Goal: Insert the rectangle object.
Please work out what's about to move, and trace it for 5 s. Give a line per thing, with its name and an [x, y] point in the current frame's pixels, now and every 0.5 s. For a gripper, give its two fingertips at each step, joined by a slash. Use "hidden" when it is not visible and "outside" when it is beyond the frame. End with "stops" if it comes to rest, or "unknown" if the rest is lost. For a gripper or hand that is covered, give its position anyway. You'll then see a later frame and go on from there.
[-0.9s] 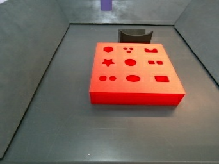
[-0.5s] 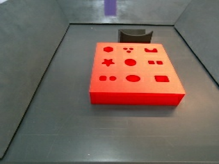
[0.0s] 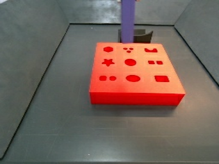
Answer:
purple rectangular peg: [128, 20] [130, 36] [138, 40] [147, 45] [155, 50] [162, 56] [165, 55] [167, 56] [168, 59] [170, 60] [167, 63]
gripper: outside/[116, 1] [140, 27]/[120, 27] [152, 42]/[134, 40] [161, 43]/[144, 39] [163, 46]/[149, 41] [170, 54]/[156, 47] [172, 54]/[162, 45] [170, 54]/[164, 45] [171, 58]/[166, 49] [173, 59]/[168, 49] [166, 63]/[162, 53]

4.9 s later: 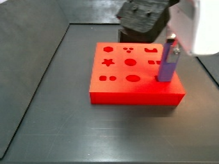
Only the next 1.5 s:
purple rectangular peg: [169, 62] [159, 63] [158, 71] [157, 75]
red block with shaped holes: [134, 73] [129, 72] stops
gripper: [170, 62]/[166, 53] [161, 63]/[158, 53] [159, 73]/[157, 63] [159, 77]/[157, 67]

